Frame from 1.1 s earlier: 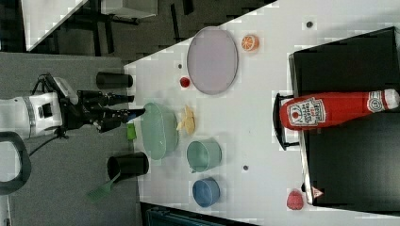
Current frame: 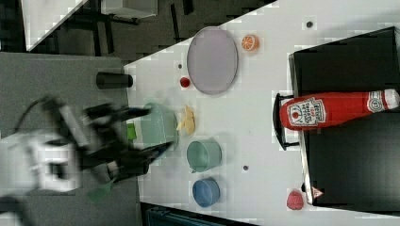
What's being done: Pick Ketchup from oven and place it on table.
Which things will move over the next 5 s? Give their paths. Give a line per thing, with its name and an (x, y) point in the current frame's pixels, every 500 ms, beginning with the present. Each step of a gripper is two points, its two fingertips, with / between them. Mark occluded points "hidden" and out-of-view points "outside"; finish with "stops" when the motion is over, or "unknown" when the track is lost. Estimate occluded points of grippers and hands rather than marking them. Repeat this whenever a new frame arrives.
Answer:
red ketchup bottle: (332, 110) (333, 111) (333, 112) (332, 113) (316, 110) (301, 107) (247, 99) (164, 86) (181, 103) (206, 122) (245, 138)
black robot gripper: (151, 111)/(173, 144) (212, 106)/(226, 139) (273, 101)/(278, 135) (325, 97)/(323, 131) (306, 96)/(309, 129) (288, 95)/(294, 127) (241, 93)/(248, 114) (173, 90)/(177, 94) (189, 106)/(193, 109) (213, 124)/(217, 128) (251, 140)/(255, 145)

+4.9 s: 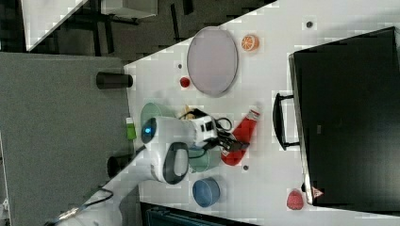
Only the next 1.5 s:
black robot gripper: (246, 140)/(249, 145) (222, 132)/(229, 143) (177, 120)/(189, 138) (132, 108)/(148, 134)

